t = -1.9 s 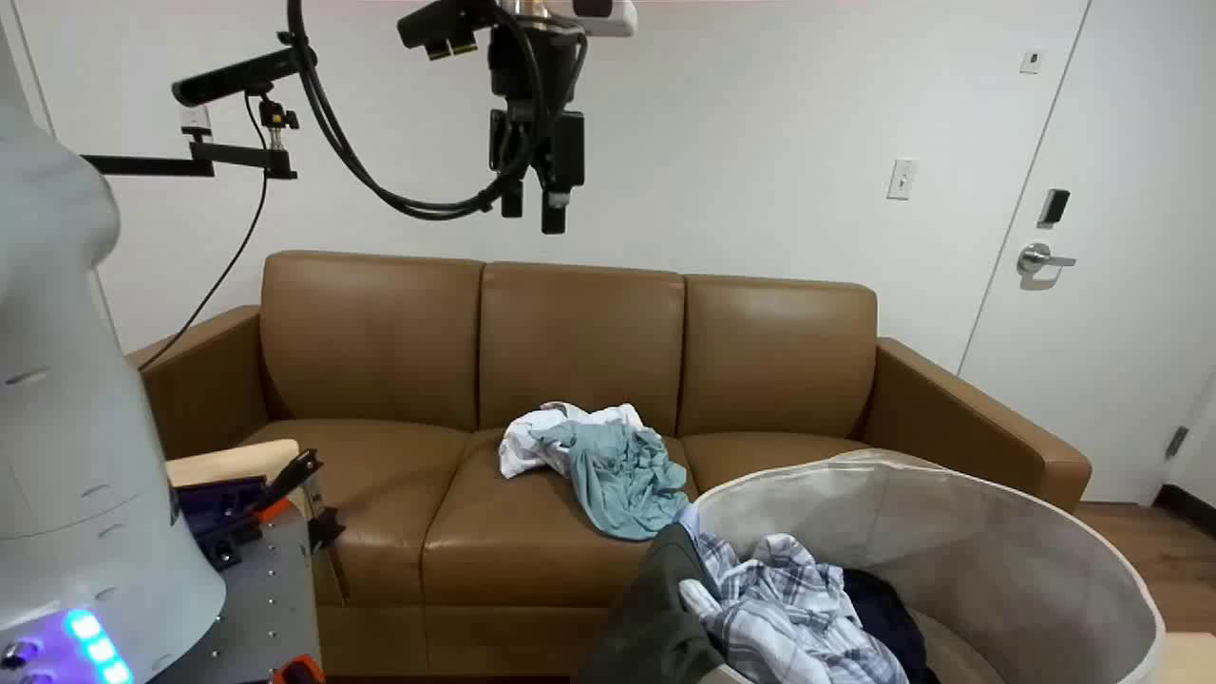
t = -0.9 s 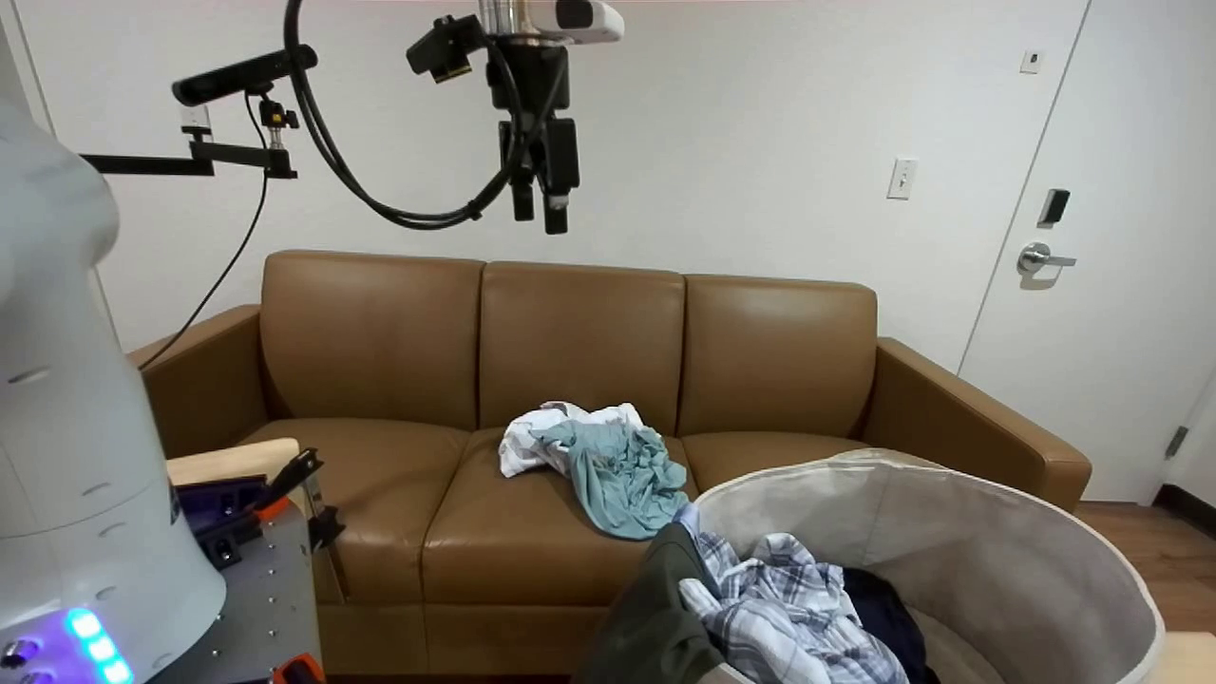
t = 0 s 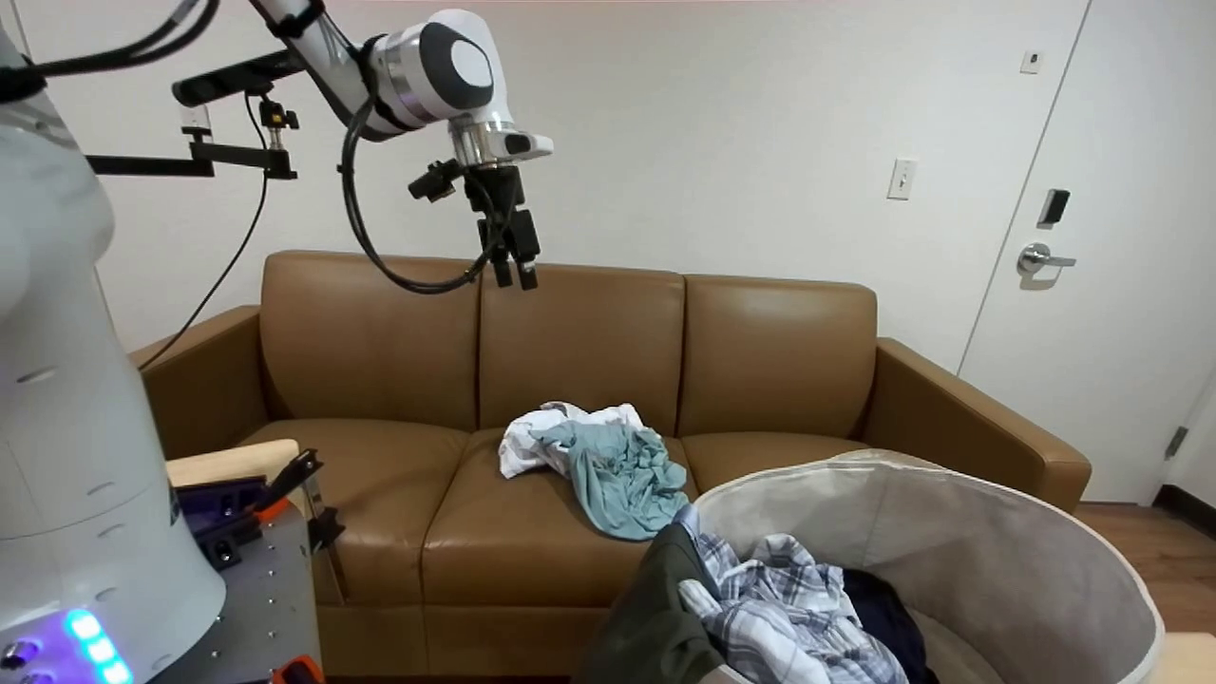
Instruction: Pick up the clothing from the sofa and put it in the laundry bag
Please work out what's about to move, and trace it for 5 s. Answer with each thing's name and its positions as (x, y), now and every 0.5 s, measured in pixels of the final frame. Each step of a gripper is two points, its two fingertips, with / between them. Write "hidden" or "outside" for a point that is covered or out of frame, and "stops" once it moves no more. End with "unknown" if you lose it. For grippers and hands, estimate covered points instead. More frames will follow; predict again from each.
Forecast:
gripper: (530, 289)/(508, 287) (585, 343)/(548, 334) (596, 381)/(557, 369) (614, 389)/(571, 381) (614, 420)/(572, 415) (609, 430)/(569, 426) (581, 482)/(544, 480) (575, 489)/(556, 489) (579, 479)/(561, 479) (590, 464)/(557, 468) (588, 469)/(555, 477)

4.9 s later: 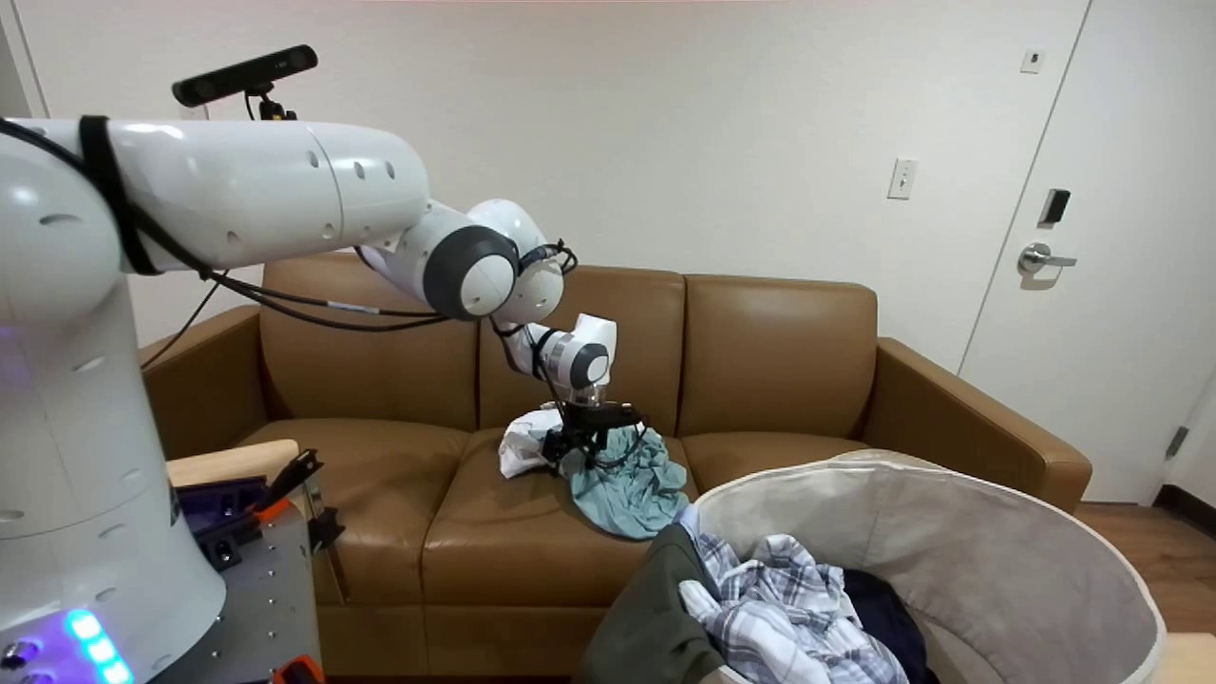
gripper: (588, 468)/(555, 476) (583, 474)/(562, 481) (575, 474)/(569, 476) (595, 458)/(593, 458) (628, 410)/(627, 411) (628, 420)/(619, 422) (625, 445)/(598, 449) (625, 446)/(589, 451) (589, 455)/(557, 462) (591, 465)/(571, 477) (587, 467)/(581, 471)

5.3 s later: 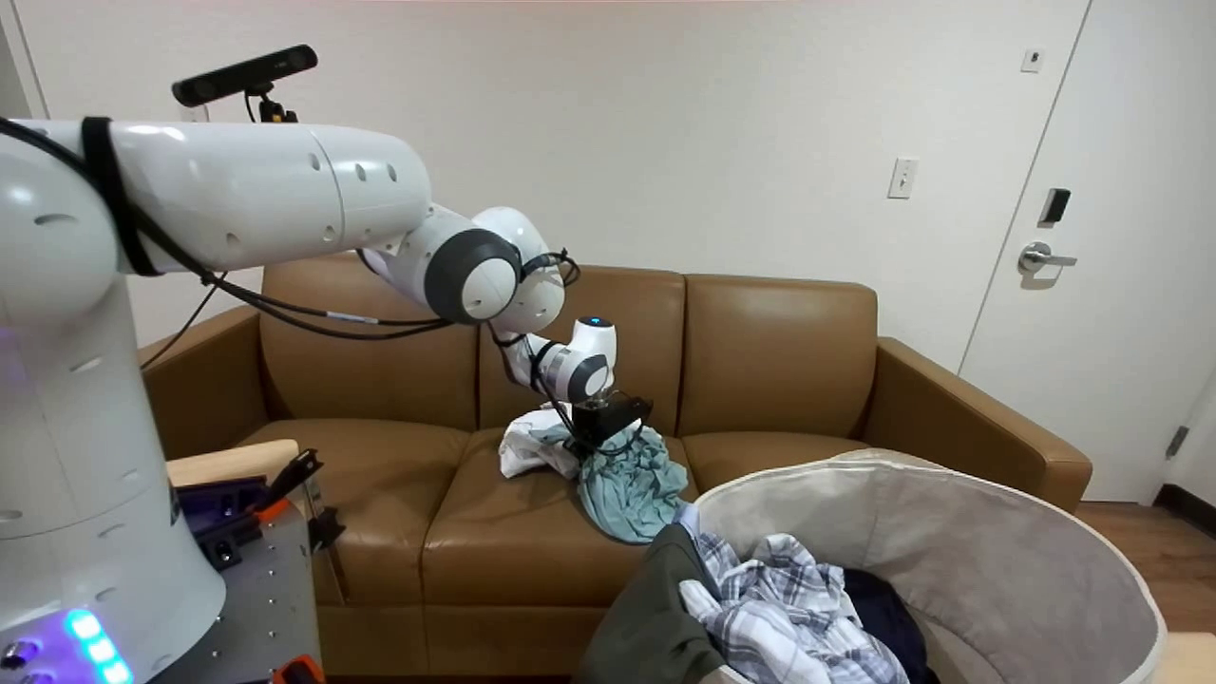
teal shirt: (625, 481) (654, 477) (675, 449) (657, 454) (651, 461) (650, 474) (652, 503) stops
white garment: (564, 437) (575, 439) (607, 436) (601, 440) (599, 444) (599, 449) (602, 458) stops
gripper: (587, 466)/(585, 468) (635, 444)/(632, 446) (668, 381)/(665, 384) (649, 371)/(646, 374) (647, 391)/(644, 393) (641, 386)/(636, 390) (643, 388)/(643, 389) (637, 418)/(626, 426) (645, 464)/(619, 476) (654, 470)/(623, 481) (653, 488)/(626, 498)

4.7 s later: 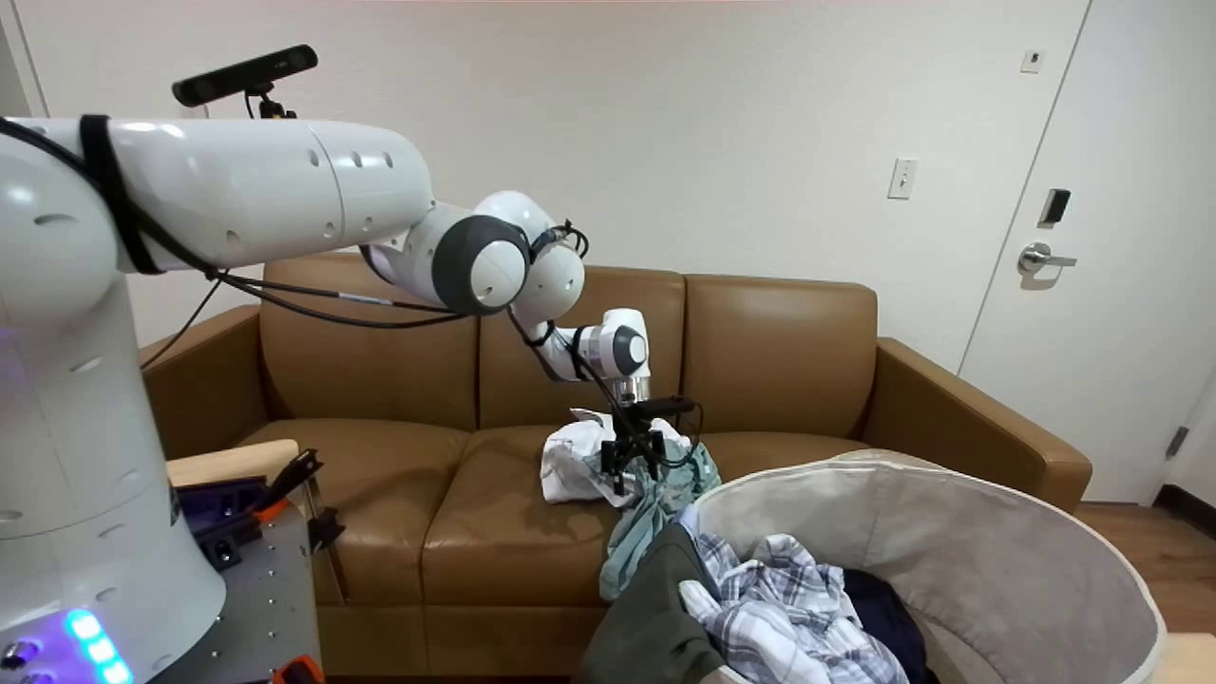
teal shirt: (652, 505) (653, 506) (653, 507) (654, 508) (654, 509) (657, 508) (653, 483) (666, 423) (673, 409) (674, 367) (675, 358)
white garment: (602, 458) (602, 459) (602, 460) (602, 461) (602, 462) (599, 462) (600, 451) (617, 407) (627, 396) (638, 376) (637, 373)
gripper: (653, 484)/(621, 494) (652, 488)/(633, 496) (643, 492)/(640, 494) (646, 497)/(632, 502) (642, 505)/(640, 506) (644, 499)/(643, 499) (653, 408)/(651, 409) (662, 310)/(661, 311) (666, 312)/(665, 314) (660, 252)/(659, 253) (659, 263)/(658, 264)

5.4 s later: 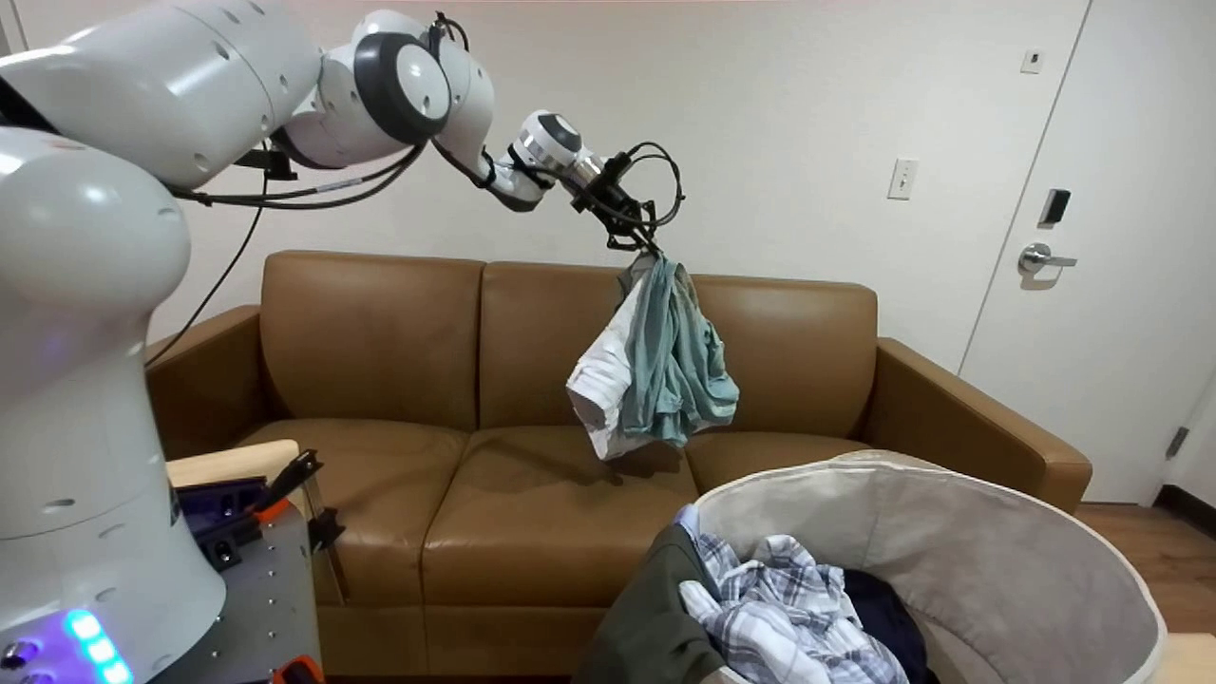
teal shirt: (675, 359) (666, 359) (668, 356) (671, 351) (676, 313) (681, 275) (687, 238) (698, 210) (727, 227) (803, 316) (835, 352)
white garment: (635, 376) (626, 367) (626, 361) (628, 353) (641, 326) (654, 299) (682, 288) (729, 312) (714, 308) (758, 342) (769, 355)
gripper: (662, 255)/(660, 256) (664, 238)/(662, 239) (660, 236)/(658, 238) (663, 219)/(661, 220) (648, 181)/(646, 182) (656, 163)/(654, 164) outside outside (766, 3)/(764, 6) (865, 78)/(864, 80) (878, 109)/(876, 111)

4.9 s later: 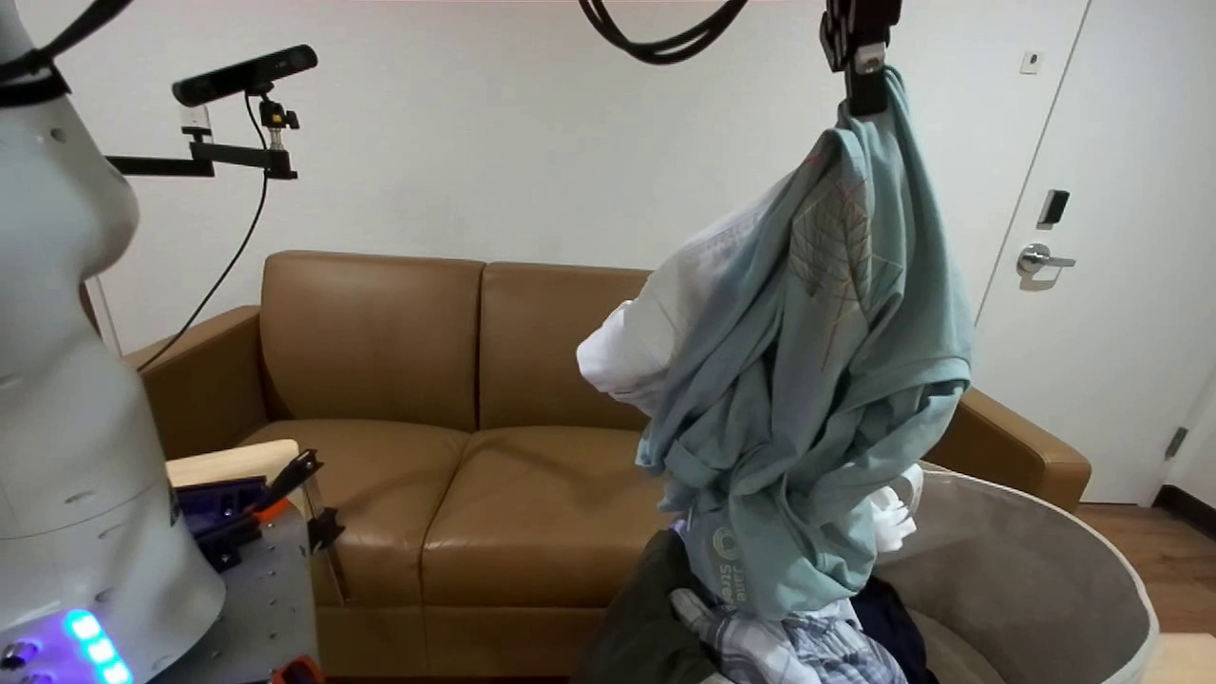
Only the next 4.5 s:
teal shirt: (823, 359) (878, 338) (1077, 389) (992, 393) (924, 418) (882, 458) (860, 511) (859, 529) (864, 556) (861, 567)
white garment: (760, 363) (798, 339) (914, 410) (861, 423) (821, 463) (789, 505) (779, 543) (782, 554) (793, 574) (794, 584)
gripper: (872, 112)/(870, 114) (1003, 7)/(1000, 11) outside outside (948, 37)/(944, 41) (884, 142)/(881, 144) (805, 304)/(802, 304) (808, 314)/(805, 314) (822, 385)/(820, 385) (801, 415)/(799, 415)

